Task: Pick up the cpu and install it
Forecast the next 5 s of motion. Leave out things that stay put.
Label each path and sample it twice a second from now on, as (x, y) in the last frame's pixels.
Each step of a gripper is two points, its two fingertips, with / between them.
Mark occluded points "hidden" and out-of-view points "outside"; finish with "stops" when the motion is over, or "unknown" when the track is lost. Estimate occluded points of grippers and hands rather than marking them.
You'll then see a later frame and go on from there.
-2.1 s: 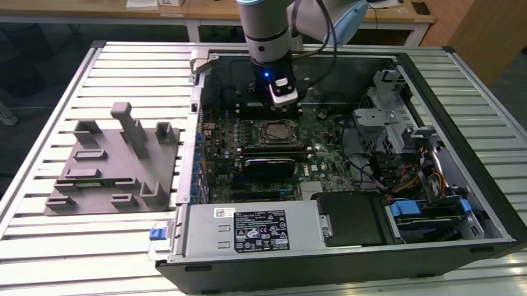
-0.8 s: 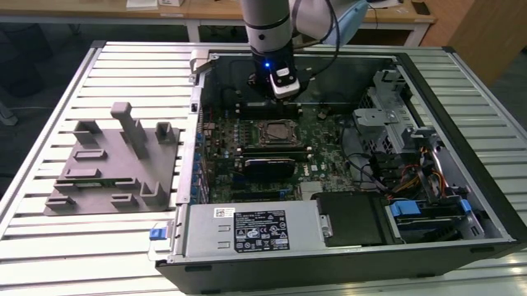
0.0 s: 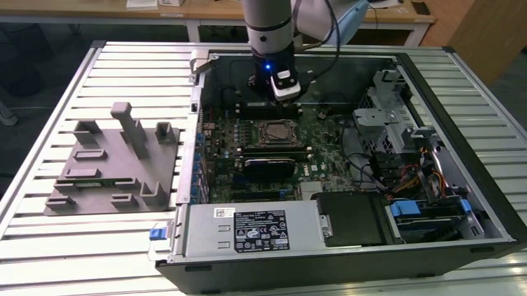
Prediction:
gripper: (282, 112)/(281, 112) (281, 117)/(281, 117) (281, 121)/(280, 121) (279, 124)/(279, 124) stops

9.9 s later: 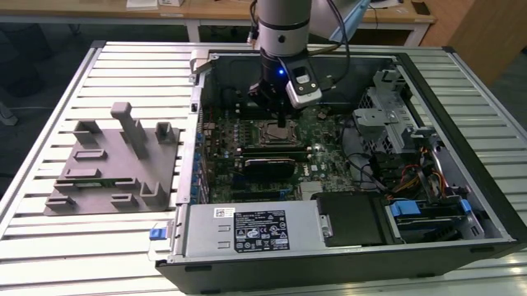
gripper: (282, 125)/(282, 125) (282, 128)/(282, 128) (283, 130)/(282, 130) (283, 133)/(283, 133) (283, 135)/(282, 135) (282, 137)/(281, 137) (280, 138)/(280, 138) stops

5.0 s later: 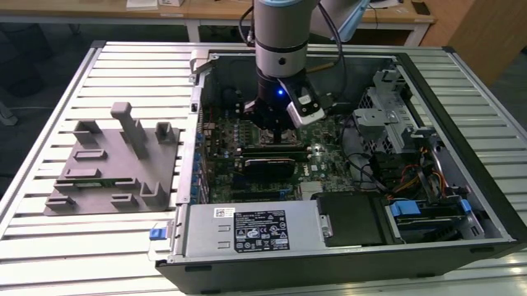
gripper: (277, 140)/(277, 140) (274, 141)/(274, 141) (270, 143)/(270, 143) (269, 144)/(269, 144) (269, 144)/(268, 144) (268, 143)/(267, 143) (267, 144)/(267, 144) (266, 144)/(266, 144) (265, 144)/(265, 144) stops

